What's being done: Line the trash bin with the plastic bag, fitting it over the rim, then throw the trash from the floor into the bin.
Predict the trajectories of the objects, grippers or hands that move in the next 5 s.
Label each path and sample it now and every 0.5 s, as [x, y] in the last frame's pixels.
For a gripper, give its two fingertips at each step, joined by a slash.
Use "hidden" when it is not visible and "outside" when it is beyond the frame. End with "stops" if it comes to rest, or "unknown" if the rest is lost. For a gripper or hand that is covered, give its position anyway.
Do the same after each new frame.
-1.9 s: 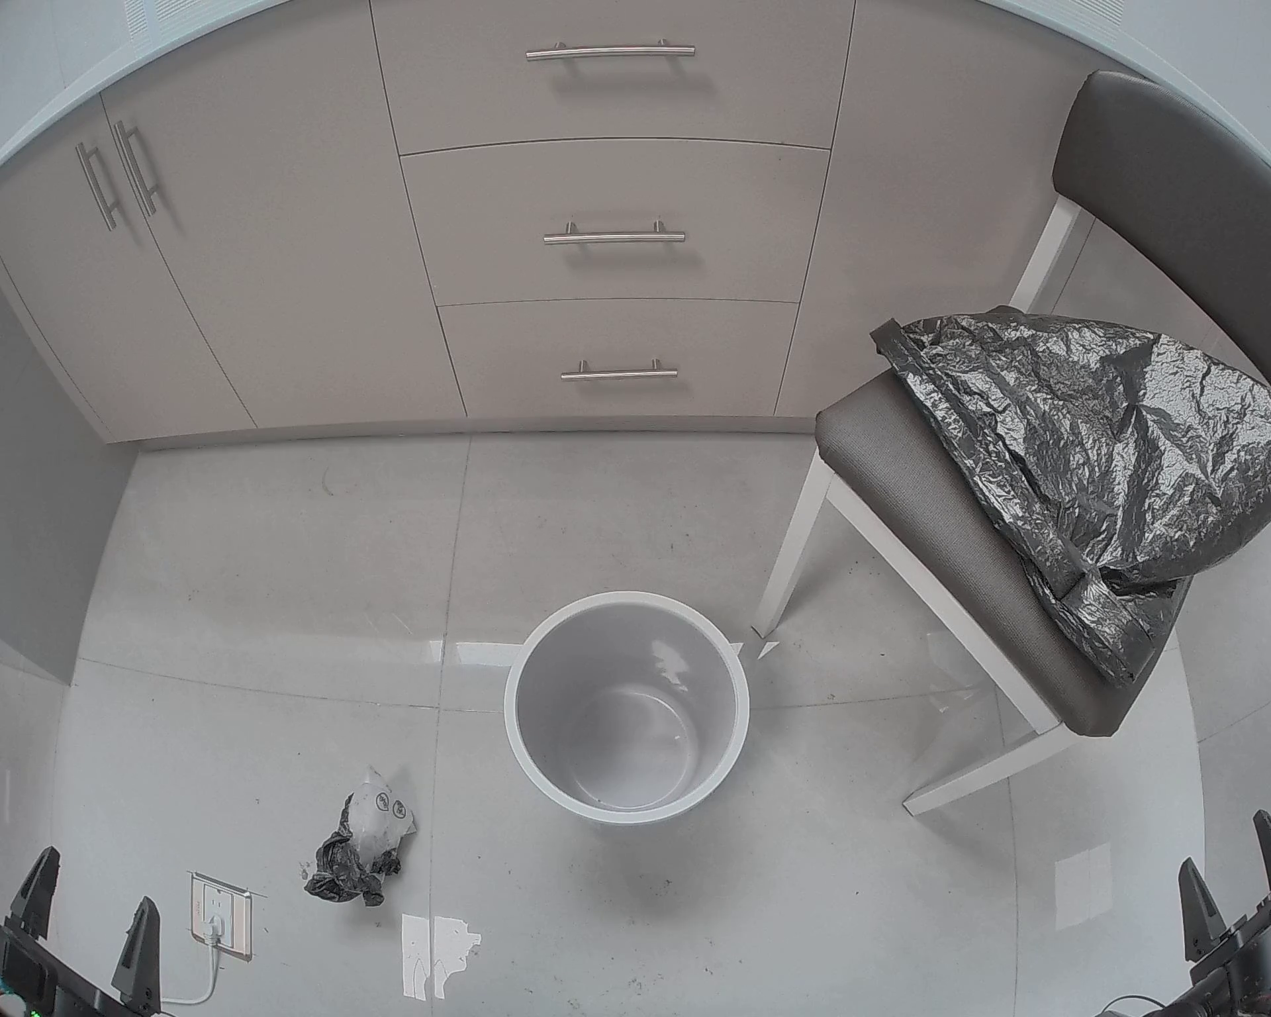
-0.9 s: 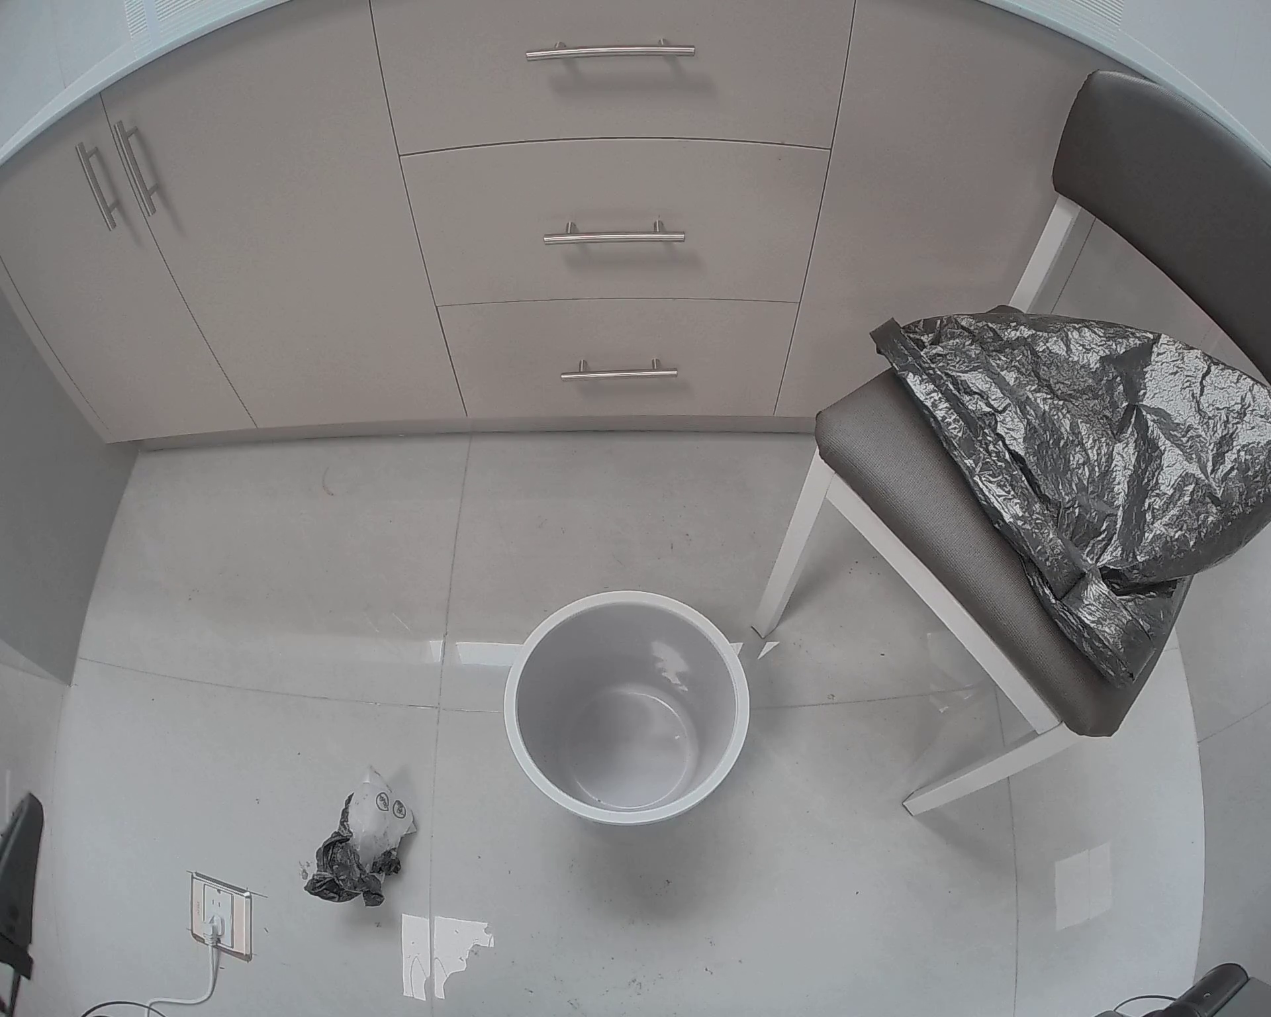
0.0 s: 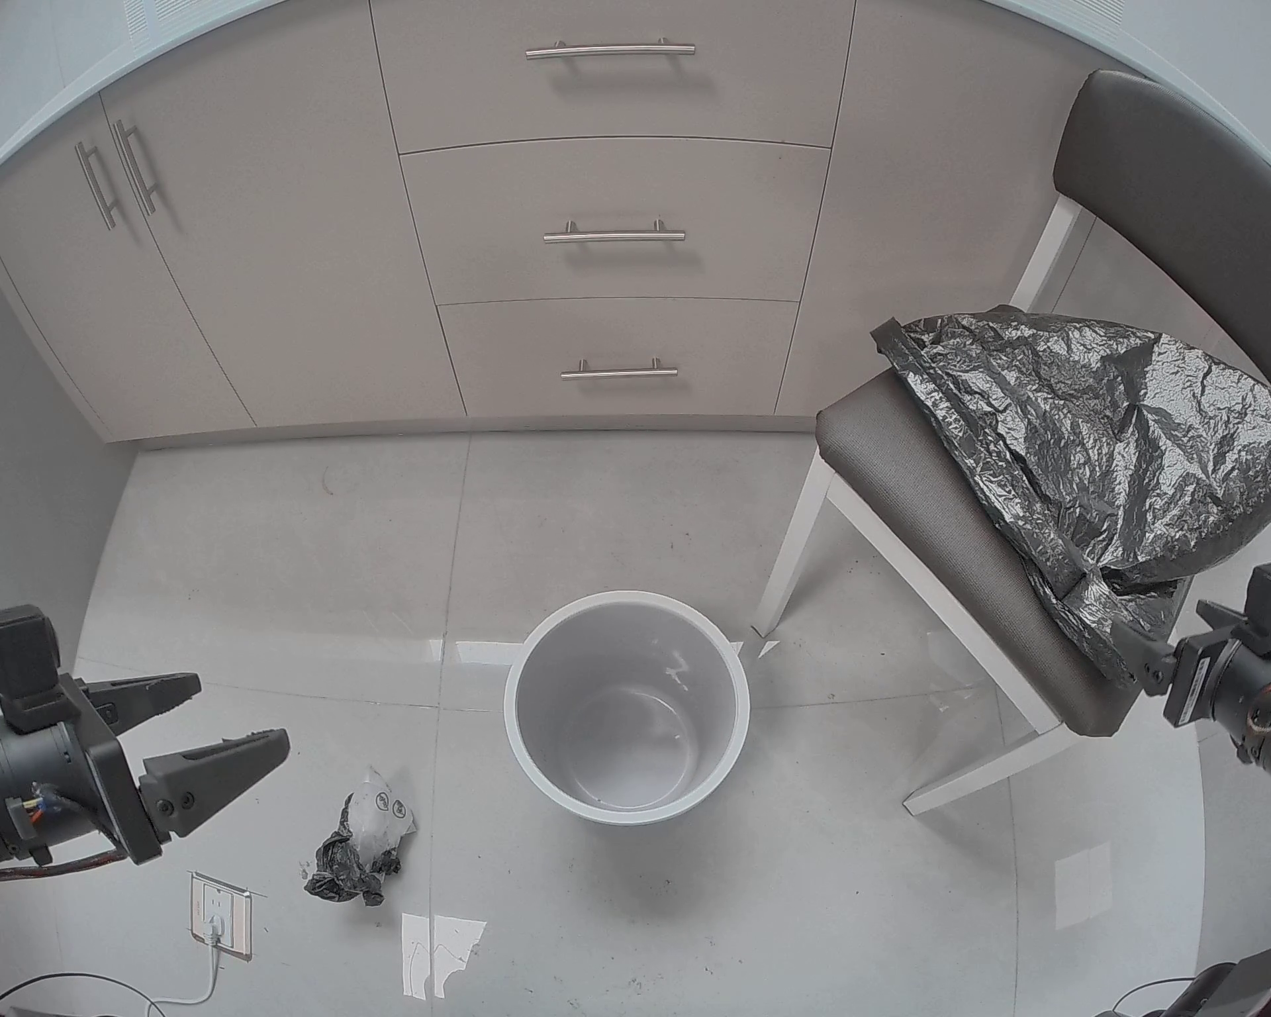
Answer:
black plastic bag: [1102, 457] [1102, 457] [1102, 457] [1102, 457] [1102, 456] [1103, 453] [1094, 435] [1068, 421] [1039, 430] [1029, 483] [1020, 587]
robot's left gripper: [196, 686]/[279, 740] [237, 708]/[327, 763] [247, 711]/[338, 764] [250, 715]/[341, 767] [250, 715]/[342, 768] [251, 717]/[343, 769] [251, 716]/[342, 768] [270, 655]/[352, 683] [365, 632]/[417, 615] [440, 646]/[515, 646] [557, 586]/[640, 585]
robot's right gripper: [1121, 614]/[1202, 599] [1112, 687]/[1202, 650] [1083, 662]/[1177, 633] [1080, 640]/[1174, 622] [1098, 629]/[1189, 616] [1129, 612]/[1166, 608] [1128, 576]/[1132, 577] [1041, 518]/[1042, 521] [1070, 434]/[1068, 440] [1100, 424]/[1098, 430] [1159, 523]/[1154, 530]

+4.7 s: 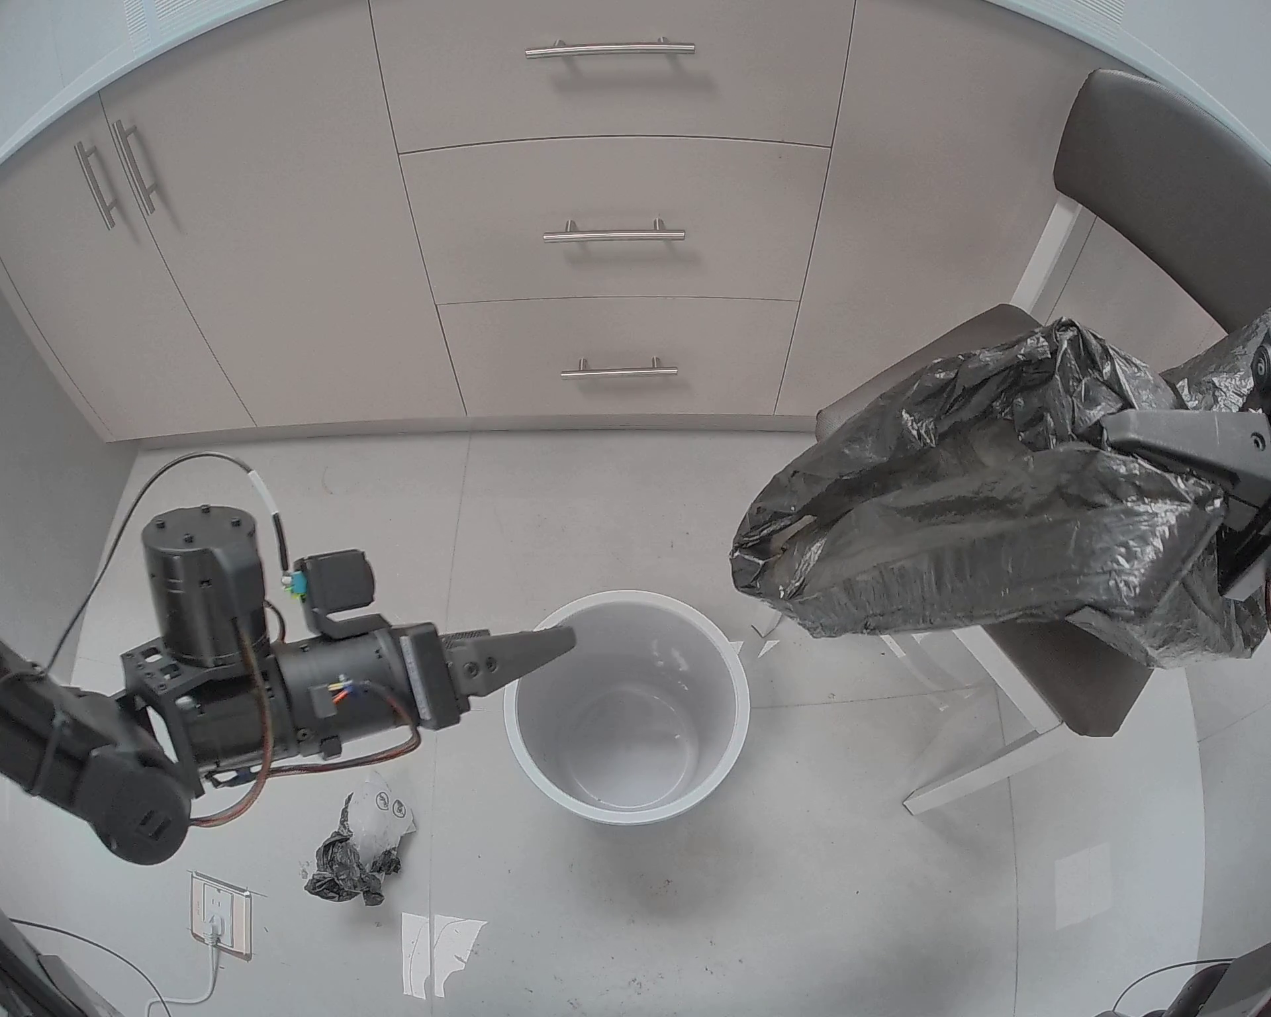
black plastic bag: [1025, 508] [1017, 640] [1029, 659] [1031, 650] [1034, 651] [1036, 665] [1006, 651] [904, 577] [781, 539] [628, 556] [590, 624]
robot's left gripper: [488, 638]/[569, 636] [603, 602]/[693, 606] [646, 626]/[751, 639] [650, 663]/[761, 695] [708, 629]/[821, 678] [715, 636]/[825, 687] [758, 640]/[764, 643] [701, 595]/[708, 598] [577, 575]/[583, 577] [449, 592]/[455, 593] [427, 675]/[432, 676]
robot's right gripper: [1120, 423]/[1116, 430] [1187, 555]/[1180, 561] [1217, 554]/[1209, 561] [1204, 544]/[1197, 551] [1202, 551]/[1194, 558] [1207, 561]/[1200, 567] [1179, 603]/[1172, 607] [1070, 515]/[1066, 519] [880, 519]/[882, 521] [684, 593]/[690, 593] [610, 738]/[617, 736]

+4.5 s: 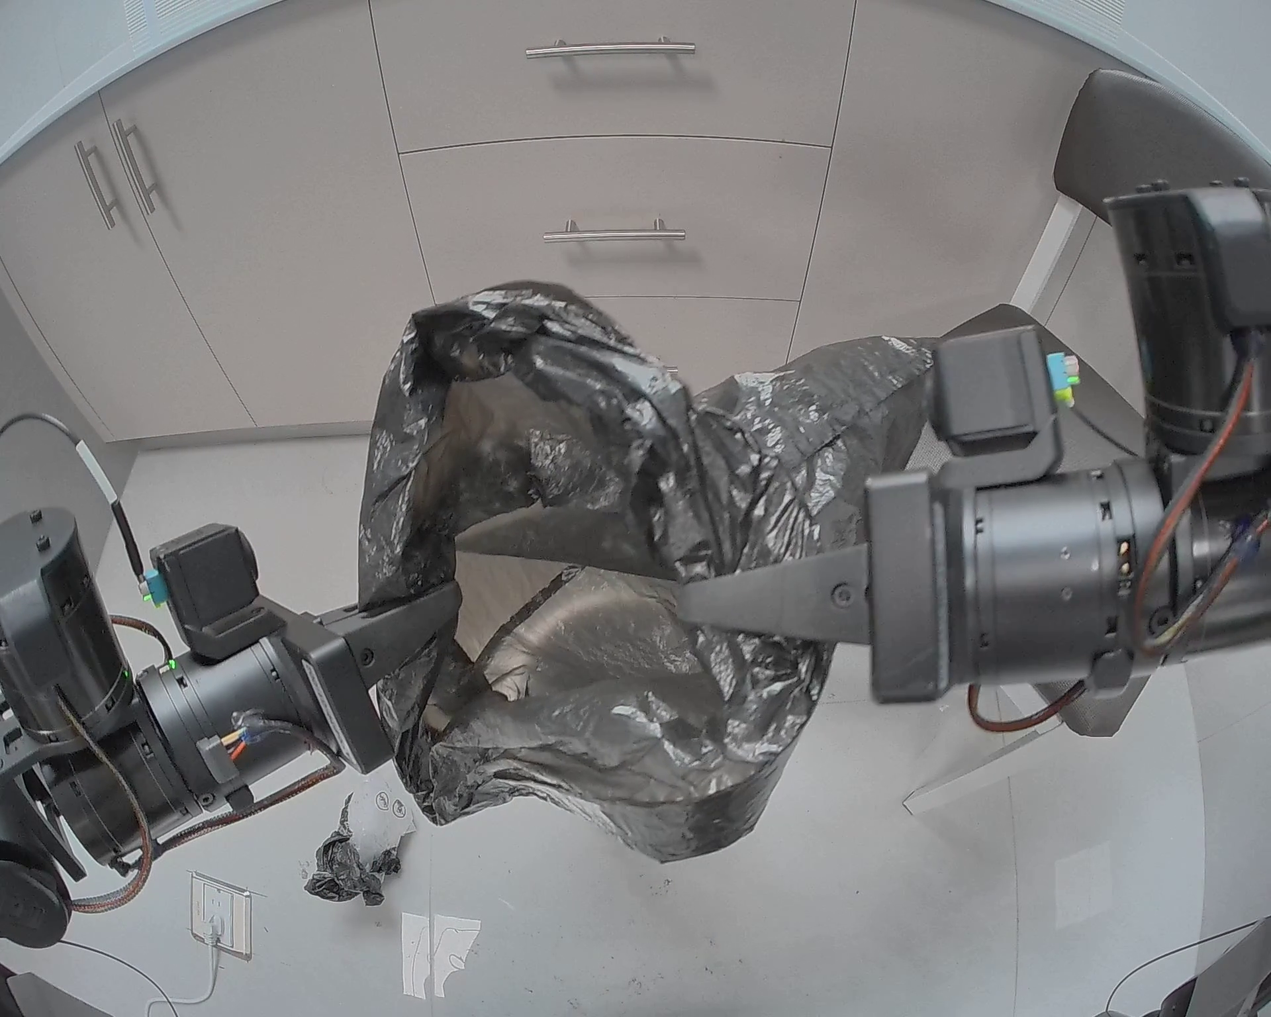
black plastic bag: [628, 556] [590, 624] [552, 692] [574, 689] [622, 676] [622, 697] [621, 709] stops
robot's left gripper: [449, 592]/[455, 593] [427, 675]/[432, 676] [423, 697]/[427, 698] [464, 682]/[468, 683] [561, 687]/[565, 688] [522, 701]/[526, 701] [530, 716]/[534, 717] [491, 721]/[496, 722] [455, 703]/[459, 703] [467, 701]/[472, 702] [417, 692]/[512, 706]
robot's right gripper: [684, 593]/[690, 593] [610, 738]/[617, 736] [554, 746]/[560, 745] [597, 702]/[602, 701] [660, 642]/[666, 642] [652, 688]/[657, 687] [653, 710]/[658, 709] [661, 702]/[666, 701] [681, 736]/[686, 735] [691, 736]/[696, 734] [696, 730]/[701, 728]

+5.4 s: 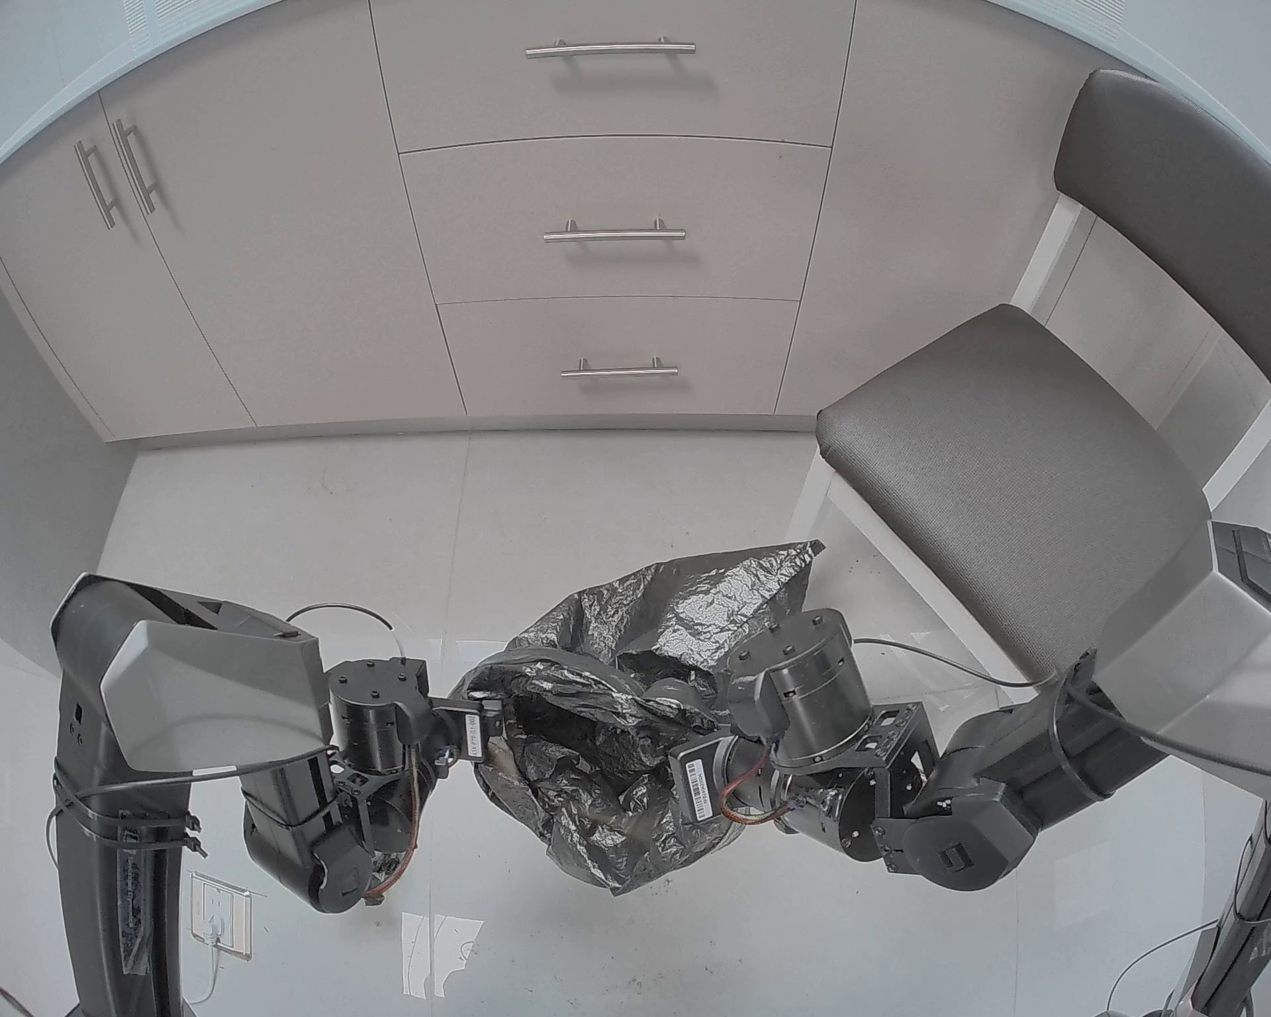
robot's left gripper: [399, 672]/[497, 683] [441, 657]/[546, 672] [443, 638]/[550, 654] [453, 641]/[539, 654] [490, 641]/[495, 642] stops
robot's right gripper: [695, 726]/[699, 725] [686, 735]/[691, 733] [675, 745]/[680, 743] [675, 742]/[680, 740] [664, 752]/[668, 750] [646, 762]/[671, 751] [588, 714]/[712, 675] [660, 607]/[776, 601] [700, 607]/[810, 605] [693, 604]/[800, 600] [714, 591]/[817, 591]

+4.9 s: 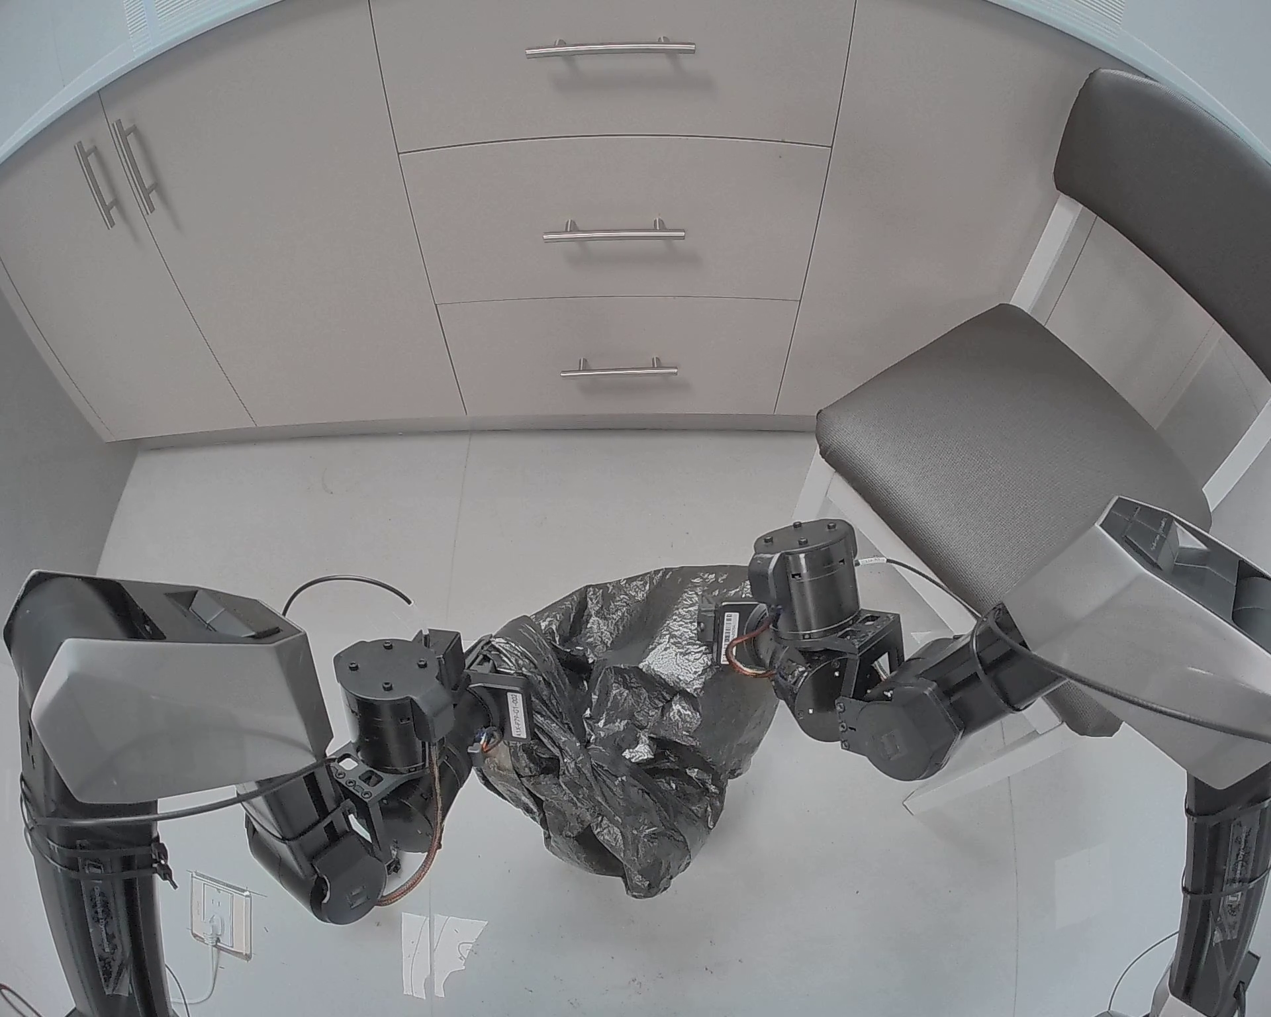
black plastic bag: [633, 709] [633, 709] [630, 713] [620, 721] [602, 726] stops
robot's right gripper: [708, 592]/[812, 591] [724, 584]/[825, 589] [747, 592]/[764, 593] [730, 626]/[733, 626] [658, 687]/[662, 687] [648, 689]/[651, 688] [649, 693]/[652, 692] [654, 692]/[657, 691] [624, 696]/[683, 682] [612, 683]/[704, 664] [623, 668]/[722, 649]

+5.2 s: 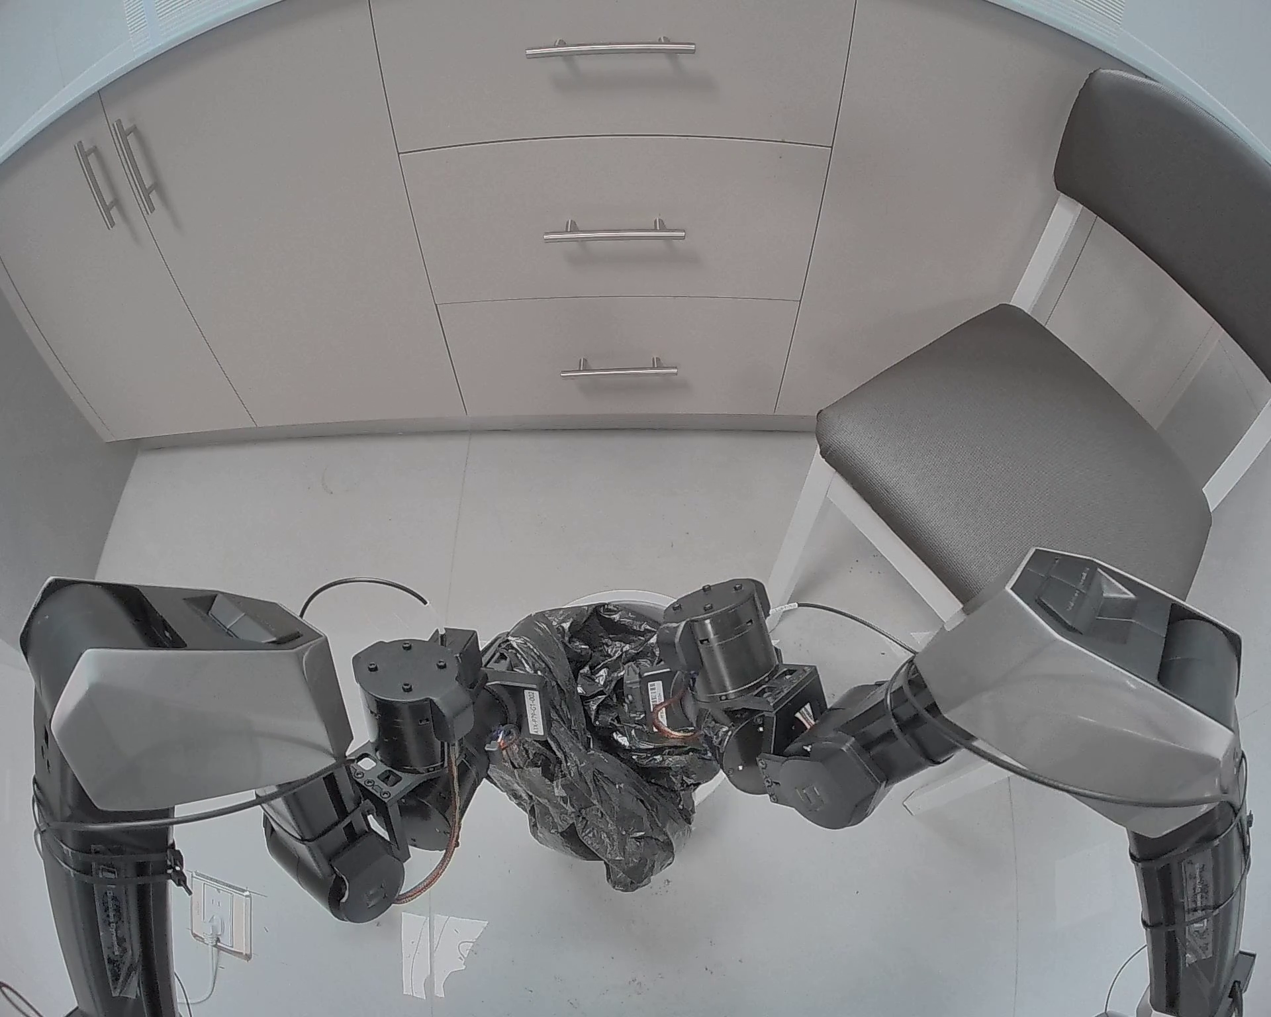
black plastic bag: [602, 733] [598, 707] [602, 695] [602, 681] [599, 675] [598, 674] [598, 673] [598, 670] [595, 662] [593, 650] [594, 644]
robot's left gripper: [508, 641]/[513, 642] [512, 588]/[517, 588] [537, 564]/[542, 564] [555, 542]/[560, 542] [570, 530]/[575, 530] [575, 530]/[580, 530] [574, 529]/[579, 529] [572, 529]/[577, 529] [555, 524]/[560, 524] [543, 497]/[548, 497] [561, 477]/[566, 477]
robot's right gripper: [633, 661]/[736, 641] [671, 748]/[782, 712] [629, 809]/[747, 757] [579, 813]/[694, 760] [512, 785]/[626, 735] [518, 744]/[627, 708] [537, 737]/[619, 710] [591, 716]/[596, 714] [652, 678]/[656, 677] [674, 660]/[679, 659] [707, 673]/[712, 672]

